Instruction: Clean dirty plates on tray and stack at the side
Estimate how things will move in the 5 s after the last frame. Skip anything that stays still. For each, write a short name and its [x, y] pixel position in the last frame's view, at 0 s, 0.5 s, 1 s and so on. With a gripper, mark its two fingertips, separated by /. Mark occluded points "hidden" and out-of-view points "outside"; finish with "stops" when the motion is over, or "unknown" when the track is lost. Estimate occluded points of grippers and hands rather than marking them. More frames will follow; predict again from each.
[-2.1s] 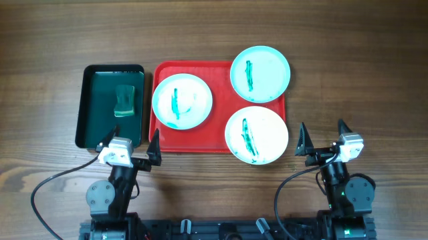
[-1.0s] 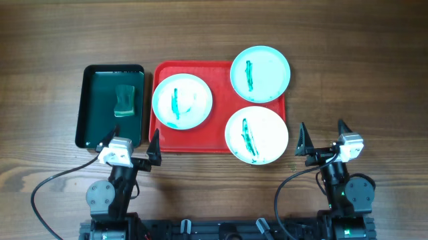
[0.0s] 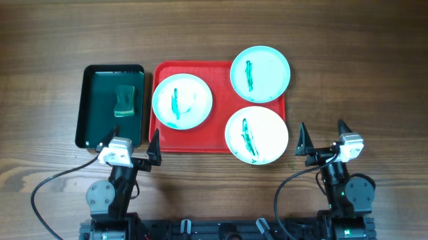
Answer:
robot's left gripper: [120, 125]/[155, 129] [120, 125]/[155, 129] [120, 125]/[155, 129] [120, 125]/[155, 129] [108, 115]/[147, 117] [102, 95]/[141, 91] [114, 86]/[149, 80] [83, 97]/[111, 87] [94, 89]/[115, 83] [98, 90]/[116, 84] [118, 93]/[127, 91]
robot's right gripper: [303, 123]/[338, 120] [303, 123]/[338, 120] [303, 123]/[338, 120] [304, 122]/[339, 119] [306, 103]/[344, 97] [292, 75]/[328, 68] [270, 64]/[293, 62] [214, 84]/[229, 83] [212, 93]/[219, 93] [210, 98]/[213, 98] [210, 98]/[213, 99]

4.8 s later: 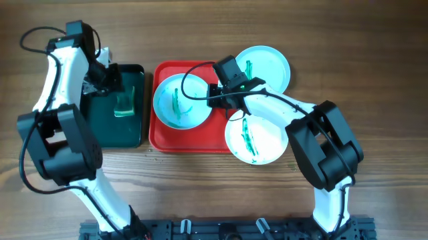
light blue plate: [183, 101] [183, 101] [188, 103] [193, 104] [191, 105] [190, 107] [189, 108] [189, 110] [190, 111] [189, 110] [190, 107]
green sponge: [124, 101] [124, 101] [121, 97] [117, 93] [143, 96] [170, 99] [191, 104] [195, 118] [183, 120] [181, 105] [151, 79]
robot's left gripper: [111, 94]/[123, 90] [124, 100]/[130, 99] [127, 103]/[127, 103] [119, 93]/[119, 93] [131, 93]/[131, 93] [187, 115]/[187, 115] [177, 100]/[177, 100] [198, 119]/[198, 119] [171, 106]/[171, 106] [206, 105]/[206, 105] [151, 77]/[151, 77]
robot's right gripper: [210, 98]/[213, 99] [211, 98]/[214, 99] [212, 99]/[212, 99] [220, 101]/[220, 101] stops

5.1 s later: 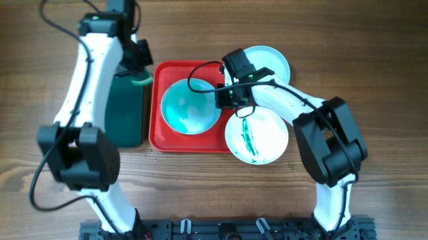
light blue plate: [191, 106] [207, 91] [215, 77] [233, 76] [294, 75] [334, 91] [328, 97] [325, 101] stops
white plate: [257, 135] [257, 135] [257, 135] [257, 135] [257, 135] [257, 135] [257, 135] [256, 137] [232, 123] [194, 98] [189, 102]
green sponge: [140, 74] [119, 78] [119, 78] [124, 78] [133, 77] stops
robot's left gripper: [139, 69]/[139, 69] [117, 73]/[117, 73] [117, 73]/[117, 73] [119, 73]/[119, 72] [134, 72]/[134, 72] stops
robot's right gripper: [220, 102]/[220, 102] [234, 82]/[234, 82] [231, 77]/[231, 77] [219, 81]/[219, 81] [373, 76]/[373, 76] [354, 113]/[355, 114] [303, 118]/[318, 125] [284, 144]/[289, 145] [275, 138]/[276, 138] [221, 109]/[221, 109] [213, 87]/[222, 86]

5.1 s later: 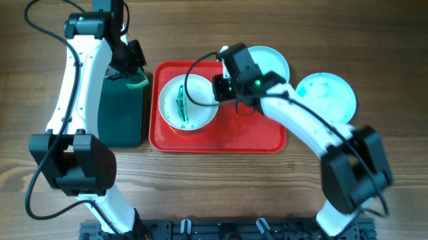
white plate: [189, 102] [186, 103] [185, 104] [190, 103] [190, 99] [191, 95] [192, 94] [192, 98] [189, 107] [190, 103] [197, 96]
green sponge: [136, 77] [143, 77] [158, 79] [177, 89] [176, 88] [176, 88] [178, 87] [186, 85] [175, 114] [194, 104] [178, 82]
robot's left gripper: [134, 72]/[134, 72] [144, 68]/[144, 68] [158, 73]/[158, 73] [176, 90]/[176, 90] [195, 118]/[196, 118] [168, 94]/[168, 94] [190, 83]/[190, 83] [188, 84]/[188, 84] [173, 114]/[173, 114] [204, 101]/[204, 101] [165, 78]/[165, 78]
robot's right gripper: [214, 86]/[222, 85] [210, 102]/[213, 102] [212, 102]/[212, 102] [217, 106]/[217, 106] stops

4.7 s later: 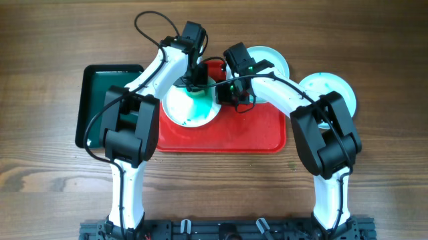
white plate: [191, 100] [202, 92] [211, 85] [208, 89] [195, 106] [185, 113] [188, 103] [197, 92] stops
green sponge: [196, 89] [162, 77] [150, 72] [151, 72] [151, 72] [151, 72] [158, 76] [175, 86] [186, 98] [191, 100] [187, 98]
robot's left gripper: [195, 84]/[195, 84] [145, 63]/[145, 63] [150, 65]/[150, 65] [150, 65]/[150, 65] [150, 65]/[150, 65] [150, 65]/[150, 65] [150, 65]/[150, 65] [180, 79]/[180, 79] [178, 90]/[178, 90] [198, 111]/[198, 111] [184, 98]/[184, 98]
robot's right gripper: [219, 102]/[219, 102] [225, 101]/[226, 101] [241, 79]/[241, 79] [231, 82]/[231, 82] [218, 106]/[218, 106] [205, 97]/[218, 91] [217, 99]/[217, 99] [226, 94]/[226, 94] stops

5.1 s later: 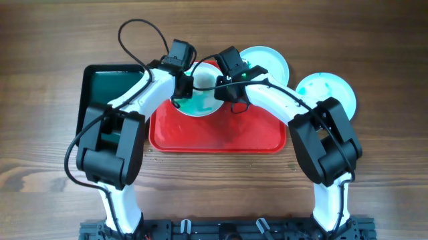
white plate: [197, 89] [198, 90] [199, 92] [204, 89] [210, 87] [218, 86] [216, 75] [219, 96] [279, 98] [327, 100] [325, 101]
green sponge: [181, 95] [184, 89] [205, 107] [183, 100] [161, 93] [143, 87] [143, 88] [145, 89] [150, 89] [154, 89] [154, 89]
robot's left gripper: [177, 91]/[177, 91] [179, 83]/[179, 83] [207, 106]/[207, 106] [169, 65]/[169, 65] [156, 86]/[156, 86] [140, 81]/[140, 81] [140, 81]/[140, 81] [140, 83]/[140, 83] [144, 83]/[144, 83] [151, 82]/[151, 82] [151, 81]/[151, 81]
robot's right gripper: [226, 92]/[226, 92] [227, 92]/[227, 92] [227, 93]/[227, 93] [215, 107]/[227, 109] [222, 99]/[222, 99] [242, 76]/[243, 76] [238, 74]/[239, 74] [231, 94]/[232, 94] [346, 92]/[347, 92] [343, 112]/[349, 117] [298, 64]/[312, 68]

